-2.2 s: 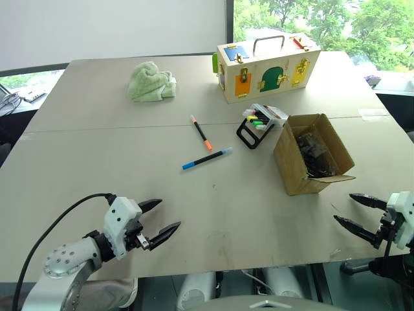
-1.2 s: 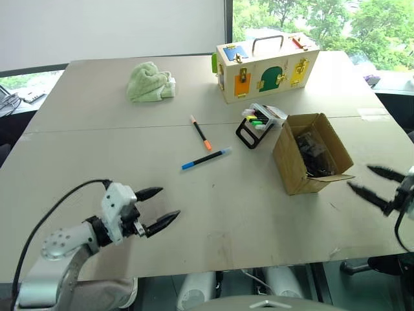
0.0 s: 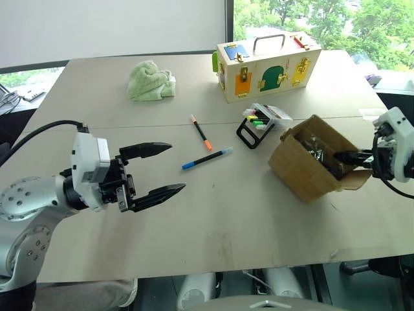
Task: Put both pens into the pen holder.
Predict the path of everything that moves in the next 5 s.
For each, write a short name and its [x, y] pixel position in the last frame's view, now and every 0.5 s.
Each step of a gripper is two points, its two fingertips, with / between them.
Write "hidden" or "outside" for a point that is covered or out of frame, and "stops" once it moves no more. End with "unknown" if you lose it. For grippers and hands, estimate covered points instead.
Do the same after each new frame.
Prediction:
cardboard box: [316, 159] [353, 130] [373, 122] stops
black pen with blue cap: [207, 158] [207, 158] [207, 158] [207, 158] [207, 158] [208, 160] [205, 155] [211, 135] [223, 121] [225, 118] [227, 114]
left gripper: [172, 146]/[186, 184] [179, 146]/[193, 184] [180, 146]/[194, 182] [176, 153]/[191, 181] [182, 159]/[195, 181] [193, 158]/[201, 172] [194, 159]/[195, 162] [198, 138]/[199, 141] [209, 122]/[211, 126] [210, 118]/[212, 122] [211, 114]/[213, 118]
right gripper: [334, 154]/[335, 157] [370, 134]/[371, 136] [389, 112]/[382, 116] [357, 119]/[339, 132] [310, 166]/[297, 192] [300, 171]/[289, 198] [301, 169]/[289, 196] [306, 163]/[293, 190] [318, 153]/[300, 179] [331, 145]/[308, 169] [331, 149]/[308, 171]

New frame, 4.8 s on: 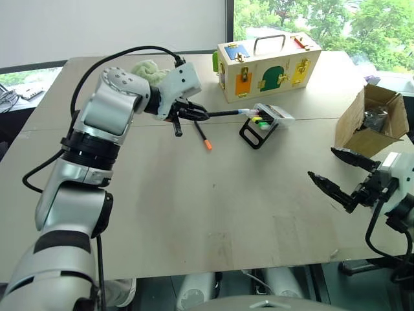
black pen with blue cap: [223, 113] [232, 116] [237, 116] [242, 114] [245, 112] [248, 110] [254, 113] [252, 113] [251, 113] [251, 113] [248, 113]
left gripper: [208, 113]/[210, 117] [216, 115]/[218, 119] [222, 114]/[224, 119] [227, 112]/[229, 117] [231, 109]/[233, 113] [235, 106]/[237, 110] [244, 105]/[247, 113] [243, 82]/[254, 105] [216, 73]/[230, 94] [177, 115]/[197, 129] [165, 124]/[189, 139]
right gripper: [331, 148]/[307, 172] [332, 149]/[308, 171] [334, 152]/[309, 173] [336, 153]/[309, 173] [338, 153]/[310, 172] [340, 154]/[310, 171] [345, 149]/[314, 166] [345, 148]/[314, 166] [338, 144]/[311, 163] [326, 136]/[303, 158] [294, 123]/[275, 148]

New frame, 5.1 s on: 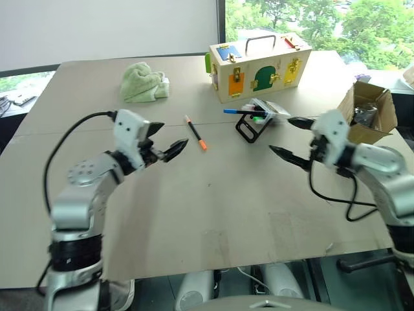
black pen with blue cap: [247, 113] [248, 113] [248, 112] [252, 109] [263, 109] [274, 117] [279, 121] [279, 121] [279, 121] [273, 122] [272, 122]
clear pen holder with black handle: [265, 119] [265, 119] [265, 119] [265, 121] [269, 123] [270, 123] [274, 125] [274, 125] [274, 125] [269, 126] [268, 126]
left gripper: [164, 124]/[189, 139] [153, 131]/[174, 161] [138, 132]/[161, 163] [136, 128]/[160, 159] [142, 124]/[164, 155] [146, 124]/[168, 153] [149, 119]/[174, 137] [183, 117]/[208, 122] [194, 123]/[218, 128] [200, 129]/[207, 129] [194, 134]/[198, 134]
right gripper: [287, 120]/[268, 146] [245, 106]/[235, 133] [236, 104]/[232, 119] [242, 100]/[239, 107] [255, 97]/[249, 107] [266, 102]/[252, 128] [291, 116]/[275, 143] [297, 141]/[281, 166] [302, 145]/[285, 170] [303, 145]/[286, 170] [305, 146]/[289, 171]

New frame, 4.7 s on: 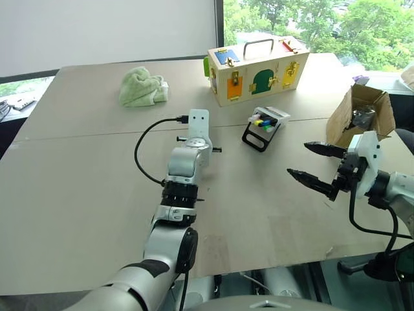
black pen with orange cap: hidden [189, 136] [211, 118] [227, 75] [225, 73] [219, 103] [222, 116] [237, 110] [252, 101] [258, 105] [264, 116]
left gripper: [200, 130]/[204, 130] [190, 136]/[195, 136] [209, 120]/[213, 122] [226, 76]/[231, 80] [223, 76]/[227, 80] [215, 110]/[218, 114] [209, 127]/[214, 132] [206, 127]/[213, 137] [203, 128]/[213, 142] [204, 129]/[213, 145] [203, 129]/[213, 146]
right gripper: [304, 144]/[287, 170] [306, 147]/[290, 172] [311, 144]/[296, 169] [315, 140]/[299, 165] [296, 130]/[280, 148] [263, 115]/[248, 122] [244, 104]/[231, 107] [243, 97]/[233, 102] [243, 86]/[238, 93] [247, 91]/[242, 99] [253, 94]/[244, 114]

